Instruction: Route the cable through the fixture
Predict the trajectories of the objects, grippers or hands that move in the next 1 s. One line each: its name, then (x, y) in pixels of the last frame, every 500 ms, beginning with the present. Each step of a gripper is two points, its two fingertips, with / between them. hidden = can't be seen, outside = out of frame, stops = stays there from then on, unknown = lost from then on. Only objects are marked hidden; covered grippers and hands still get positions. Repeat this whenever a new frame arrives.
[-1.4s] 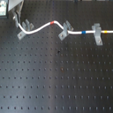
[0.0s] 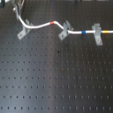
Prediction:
robot gripper: (18, 19)/(20, 16) (19, 20)/(22, 17) (22, 24)/(25, 20)

